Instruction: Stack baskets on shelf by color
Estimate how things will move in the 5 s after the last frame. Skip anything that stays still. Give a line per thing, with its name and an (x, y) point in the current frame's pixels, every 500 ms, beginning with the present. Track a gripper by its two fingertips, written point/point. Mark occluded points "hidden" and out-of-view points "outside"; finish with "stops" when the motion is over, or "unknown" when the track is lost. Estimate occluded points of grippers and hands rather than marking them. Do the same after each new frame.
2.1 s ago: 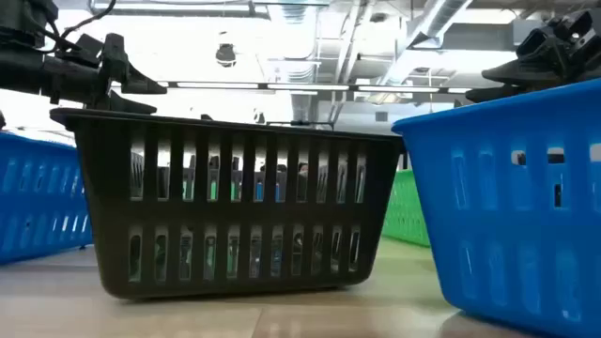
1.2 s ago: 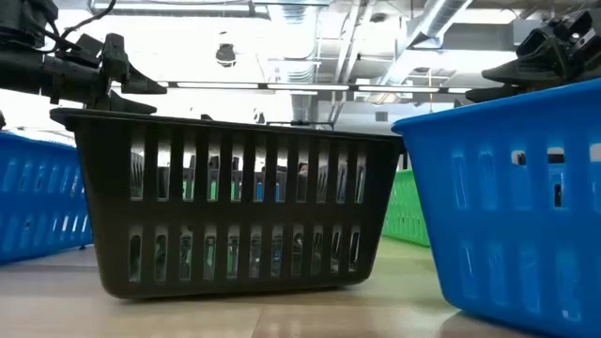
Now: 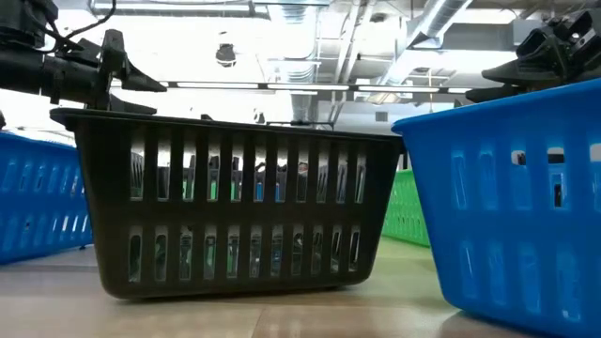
blue plastic basket: (302, 201) (302, 201) (302, 201) (302, 201) (302, 201) (302, 201) (302, 201) (304, 201) (309, 195) (324, 166) (339, 137)
robot's left gripper: (158, 113)/(167, 93) (156, 115)/(166, 93) (167, 78)/(165, 48) outside (247, 83)/(270, 63) (272, 159)/(297, 154) (265, 176)/(290, 176) (267, 192)/(290, 192) (277, 192)/(279, 192) (287, 175)/(287, 175) (319, 111)/(319, 111)
robot's right gripper: (486, 77)/(469, 98) (479, 82)/(464, 100) (477, 61)/(468, 94) (469, 70)/(464, 102) (469, 78)/(466, 110) stops

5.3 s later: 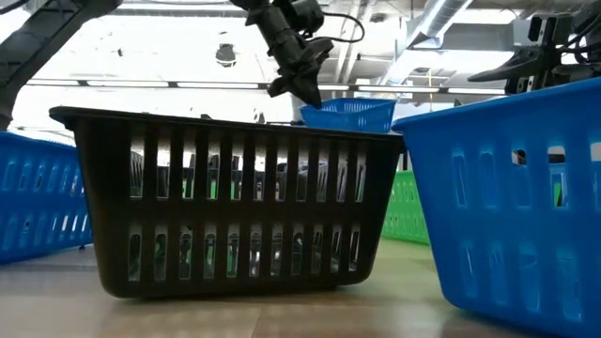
blue plastic basket: (348, 119) (336, 130) (324, 142) (310, 153) (295, 165) (285, 173) stops
blue plastic basket: (526, 210) (526, 210) (526, 210) (526, 210) (526, 210) (526, 210) (526, 210) (526, 210) (526, 210) (524, 197) (515, 131)
robot's left gripper: (320, 109)/(320, 108) (323, 109)/(323, 109) (307, 131)/(307, 131) (298, 135)/(298, 135) (290, 155)/(290, 155) (290, 156)/(287, 157) (304, 77)/(304, 68) (307, 35)/(312, 17) (371, 61)/(403, 33) (430, 187)/(499, 168) (446, 200)/(449, 200)

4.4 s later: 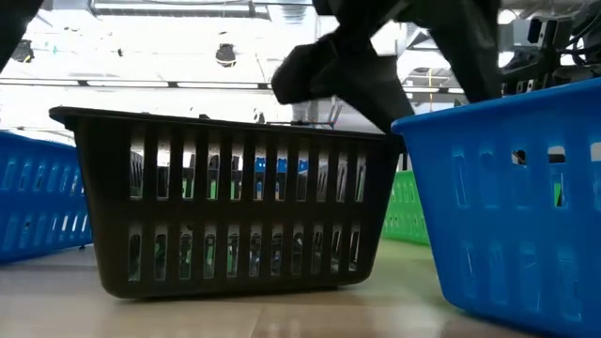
blue plastic basket: (526, 210) (517, 145) (453, 71) (326, 20) (293, 99) (290, 135) (288, 135) (288, 135) (285, 137) (285, 155) (285, 166)
black plastic basket: (231, 204) (222, 204) (217, 204) stops
robot's left gripper: (427, 158)/(491, 133) (423, 211)/(442, 208) (457, 2)/(457, 2) (291, 23)/(291, 23) (272, 95)/(272, 95) (267, 133)/(267, 133) (260, 134)/(260, 134) (264, 134)/(264, 134) (263, 134)/(265, 134) (264, 149)/(267, 149) (291, 117)/(294, 116)
robot's right gripper: (471, 86)/(467, 117) (478, 81)/(472, 114) stops

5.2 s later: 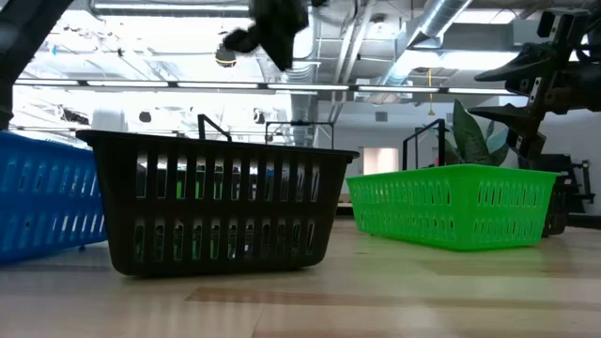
blue plastic basket: (42, 196) (42, 196) (42, 196) (43, 196) (77, 181) (159, 142) (242, 104) (292, 95) (294, 132) (293, 144) (291, 149)
robot's left gripper: (284, 71)/(287, 69) outside outside outside outside (101, 3)/(102, 3) (242, 54)/(242, 54) (265, 116)/(265, 116) (271, 141)/(271, 141) (270, 143)/(270, 143) (266, 144)/(270, 143)
robot's right gripper: (479, 80)/(472, 112) (479, 80)/(472, 113) (479, 80)/(473, 113) (479, 80)/(473, 113) (479, 80)/(473, 113) (479, 80)/(473, 113) (479, 80)/(473, 113) (472, 85)/(468, 116) (463, 93)/(462, 122) stops

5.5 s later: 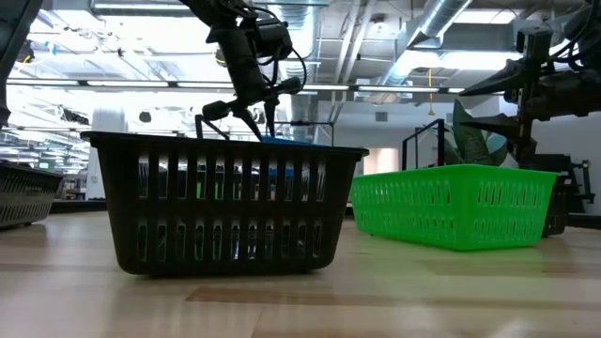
blue plastic basket: (285, 173) (285, 173) (285, 173) (285, 173) (285, 173) (285, 173) (285, 173) (285, 173) (285, 173) (297, 173) (332, 174)
blue plastic basket: (285, 166) (285, 166) (285, 166) (285, 166) (285, 166) (285, 166) (285, 166) (285, 166) (285, 166) (297, 168) (332, 170)
blue plastic basket: (289, 155) (288, 157) (287, 160) (286, 161) (286, 161) (286, 161) (286, 161) (286, 161) (286, 161) (298, 163) (332, 166)
robot's left gripper: (264, 145)/(272, 142) (266, 143)/(274, 140) (270, 141)/(270, 141) (283, 136)/(283, 136) (305, 115)/(305, 115) (290, 106)/(290, 106) (277, 144)/(277, 144) (281, 142)/(282, 142) (294, 137)/(295, 137) (300, 168)/(300, 168) (341, 181)/(341, 181)

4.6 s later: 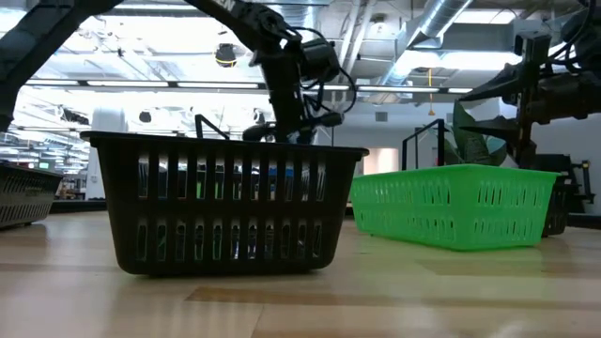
blue plastic basket: (300, 173) (340, 175) (356, 175) (356, 175) (360, 175) (378, 176) (385, 176) stops
blue plastic basket: (300, 168) (340, 170) (356, 171) (356, 171) (360, 171) (378, 172) (385, 172) stops
blue plastic basket: (300, 163) (340, 166) (356, 167) (356, 167) (360, 167) (378, 168) (385, 168) stops
robot's left gripper: (305, 172)/(305, 172) (351, 184)/(351, 184) (363, 143)/(363, 143) (293, 150)/(293, 150) (326, 173)/(326, 173) (345, 178)/(345, 178) (352, 170)/(352, 170) (358, 167)/(358, 167) (321, 95)/(321, 95) (227, 53)/(252, 48) (147, 131)/(183, 129)

